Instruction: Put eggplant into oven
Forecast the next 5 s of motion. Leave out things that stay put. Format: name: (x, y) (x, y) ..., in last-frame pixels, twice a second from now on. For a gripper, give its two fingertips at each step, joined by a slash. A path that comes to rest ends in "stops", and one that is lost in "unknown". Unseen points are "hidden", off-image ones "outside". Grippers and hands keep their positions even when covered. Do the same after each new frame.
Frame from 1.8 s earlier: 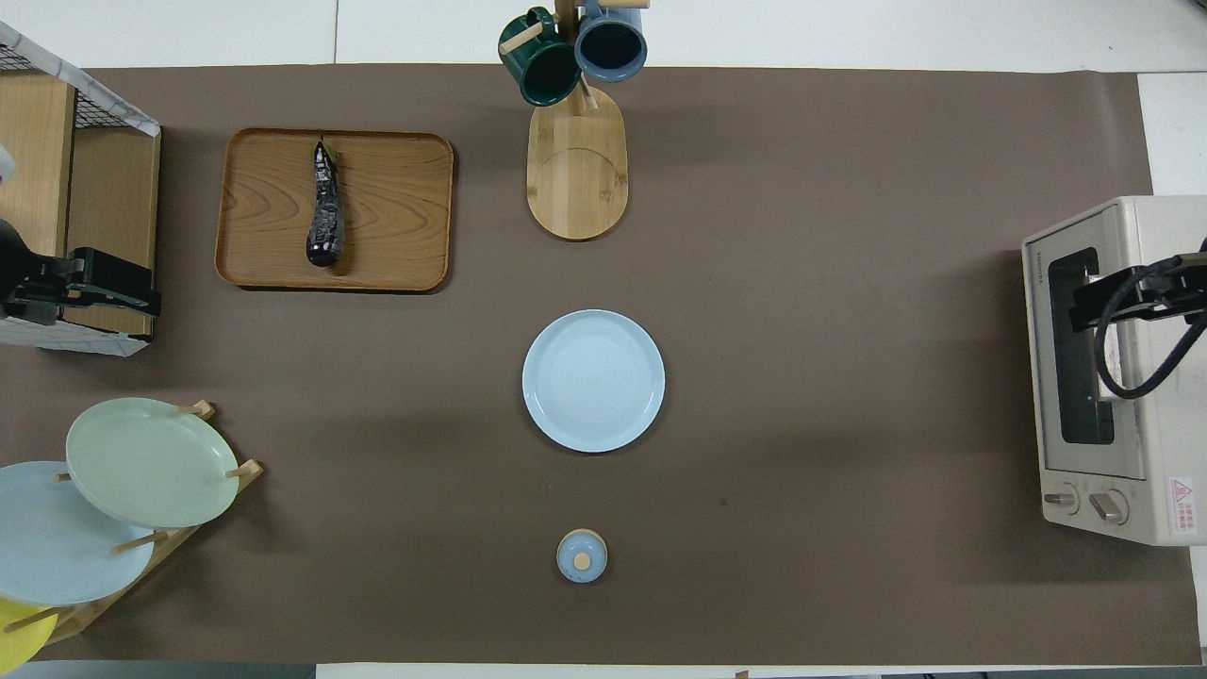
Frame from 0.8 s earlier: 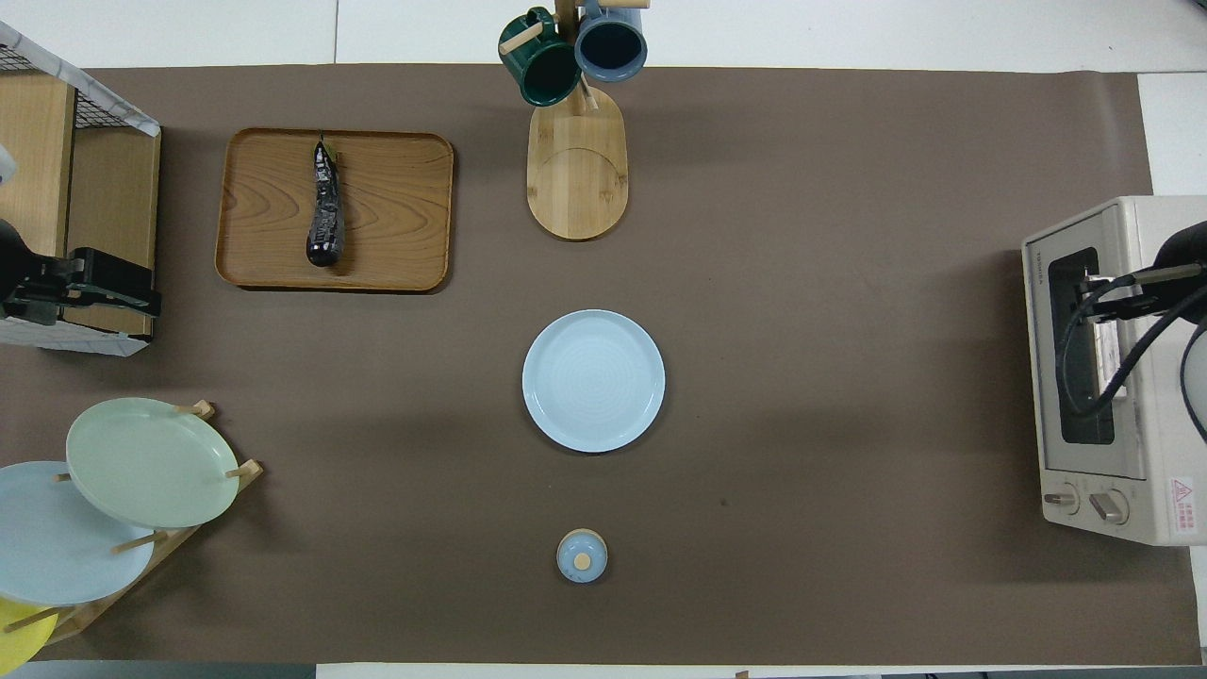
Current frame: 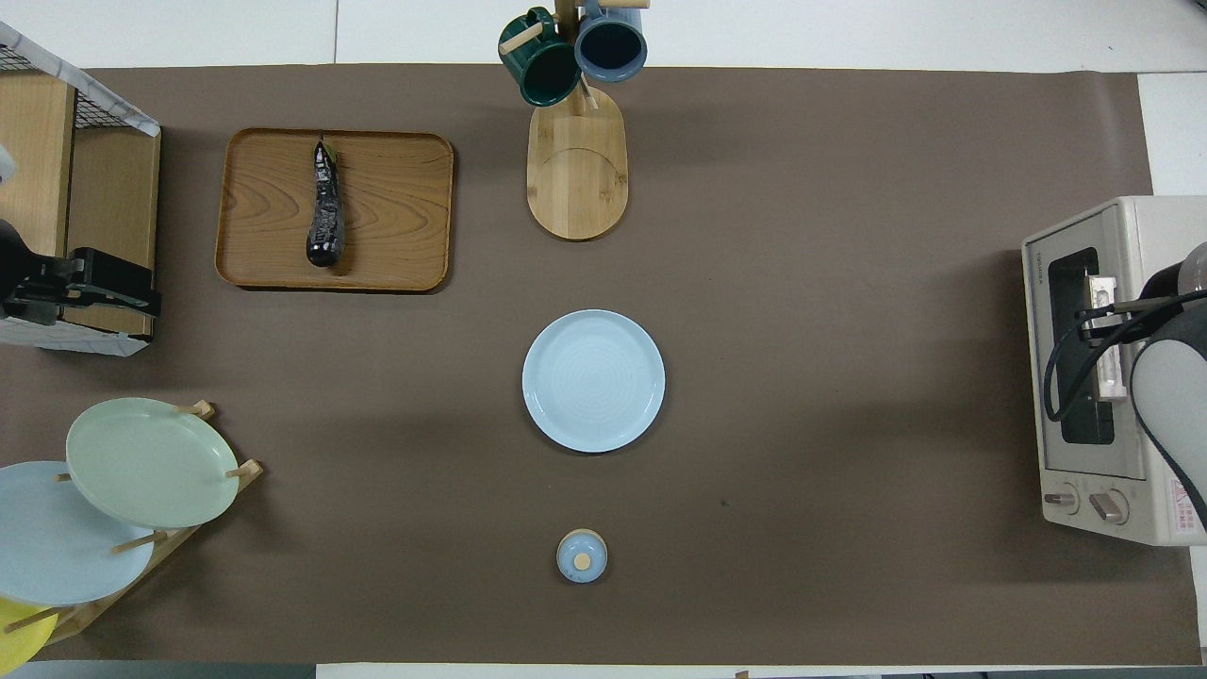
oven door with glass window: (1083, 343) (1082, 343) (1073, 343) (1028, 345) (989, 351) (977, 355) stops
robot's left gripper: (147, 302)/(47, 311) (147, 302)/(47, 311) (147, 303)/(47, 312) (147, 302)/(47, 311) (170, 276)/(76, 284) (252, 242)/(175, 248) (327, 230)/(260, 233) (358, 232)/(295, 231) (349, 235)/(304, 231) (339, 234)/(312, 231) (329, 234)/(299, 232)
robot's right gripper: (1096, 337)/(1095, 337) (1111, 347)/(1110, 348) (1095, 348)/(1094, 348) (1005, 351)/(1004, 351) (926, 355)/(925, 355) (897, 363)/(897, 363) (828, 353)/(828, 353) (777, 354)/(777, 354) (788, 355)/(764, 350) (798, 354)/(755, 346) (798, 354)/(754, 346)

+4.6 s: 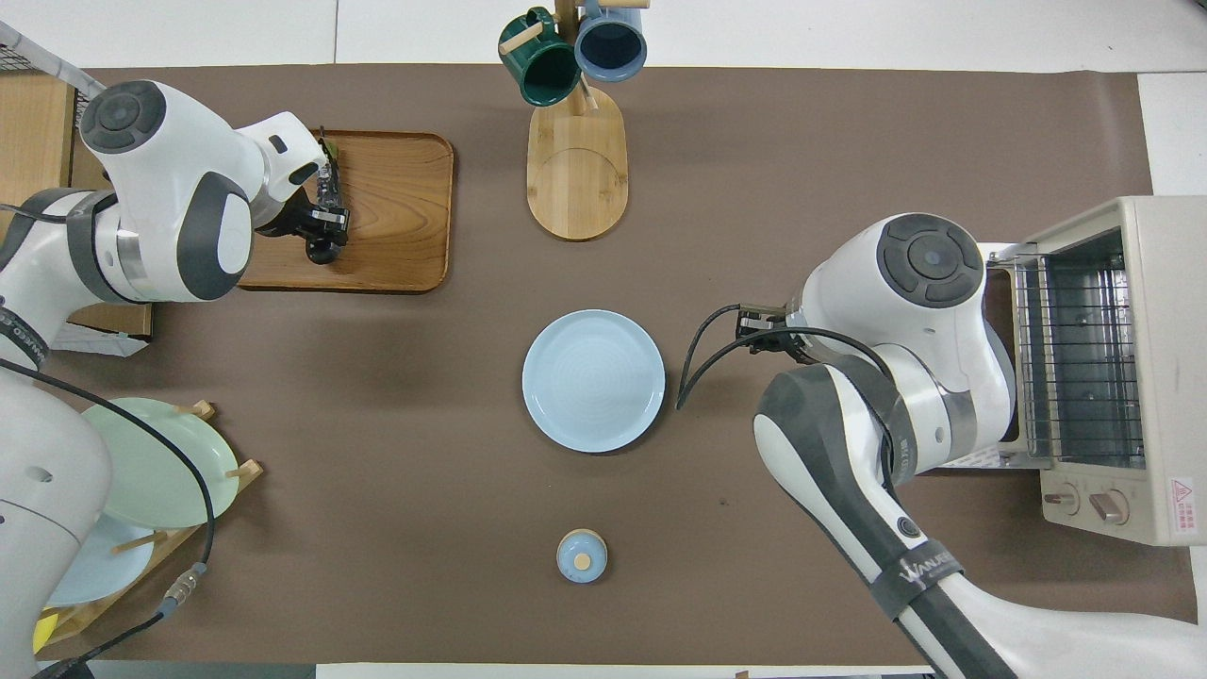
dark purple eggplant: (324, 206) (321, 211) (478, 288) (569, 355) (581, 371) stops
robot's left gripper: (338, 233)/(311, 230) (332, 239)/(301, 238) (502, 314)/(469, 314) (602, 393)/(572, 392) (607, 397)/(569, 395) (542, 344)/(469, 344) (382, 282)/(309, 284) (257, 253)/(176, 256) (172, 282)/(77, 285) (167, 307)/(70, 309) (146, 316)/(45, 317)
robot's right gripper: (798, 354)/(755, 346) (799, 354)/(754, 345) (799, 354)/(753, 345) (799, 354)/(753, 345) (799, 354)/(753, 345) (799, 354)/(753, 345) (687, 368)/(645, 367) (492, 424)/(450, 428) (517, 411)/(482, 417) (539, 391)/(507, 397) (540, 404)/(513, 410)

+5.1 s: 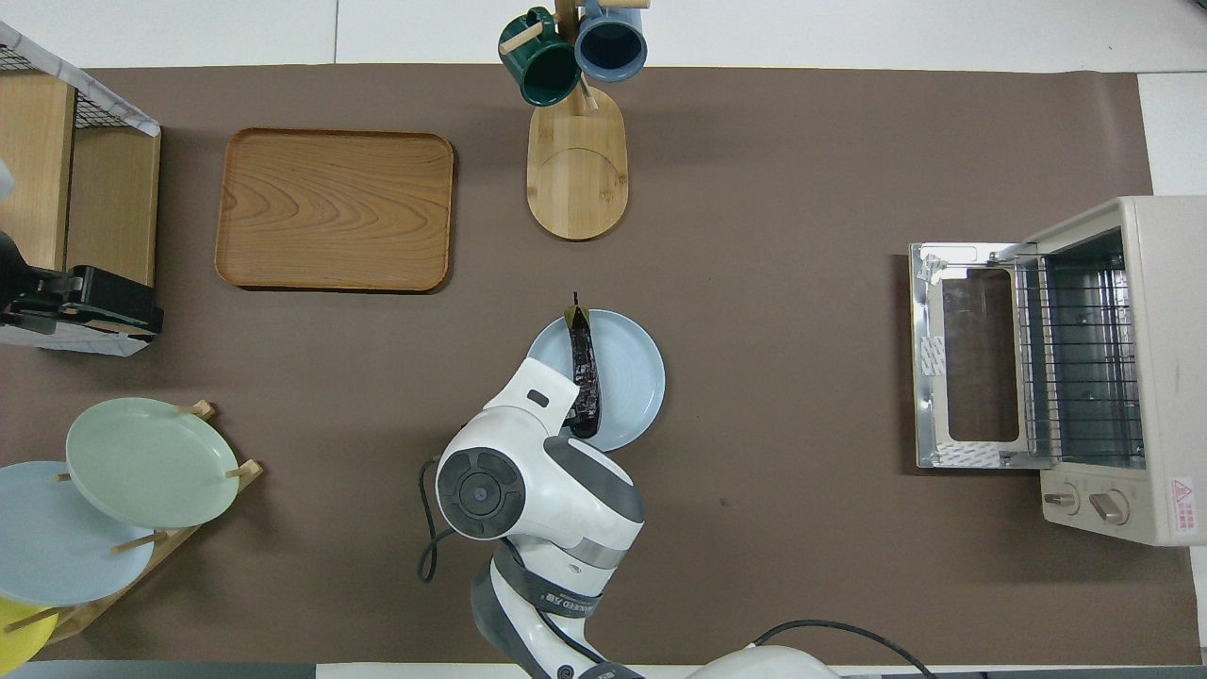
dark purple eggplant: (583, 375) (590, 382) (600, 383) (667, 354) (796, 315) hidden hidden hidden hidden hidden (1066, 326)
light blue plate: (592, 381) (598, 388) (602, 388) (670, 362) (798, 326) hidden hidden hidden hidden hidden (1077, 349)
robot's right gripper: (541, 406)/(514, 412) (537, 399)/(524, 402) (531, 400)/(529, 401) (580, 390)/(579, 391) (754, 328)/(752, 328) (883, 331)/(881, 331) (955, 345)/(953, 346) (1029, 357)/(1027, 357) (1011, 359)/(992, 362) (990, 341)/(959, 346) (849, 350)/(848, 350)

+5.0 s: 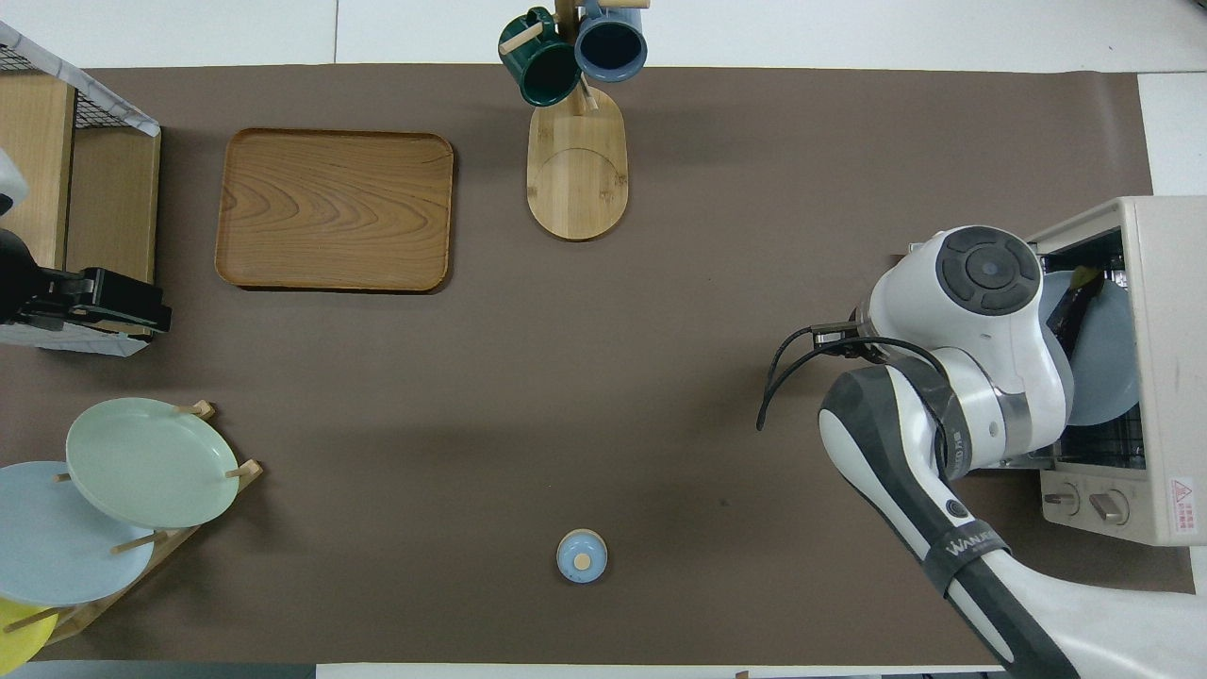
light blue plate: (1077, 349) (1077, 349) (1077, 349) (1084, 348) hidden hidden hidden (1141, 347) stops
oven door with glass window: (977, 355) (977, 355) (977, 355) (981, 353) (1013, 347) (1060, 343) (1082, 343) stops
robot's right gripper: (849, 350)/(848, 350) (880, 355)/(880, 355) (895, 358)/(894, 358) (903, 354)/(903, 354) (962, 344)/(961, 344) (1085, 338)/(1085, 338) (1125, 335)/(1120, 336) (1171, 338)/(1155, 340) (1192, 334)/(1103, 347) (1165, 312)/(1061, 327) (1169, 307)/(1063, 321)

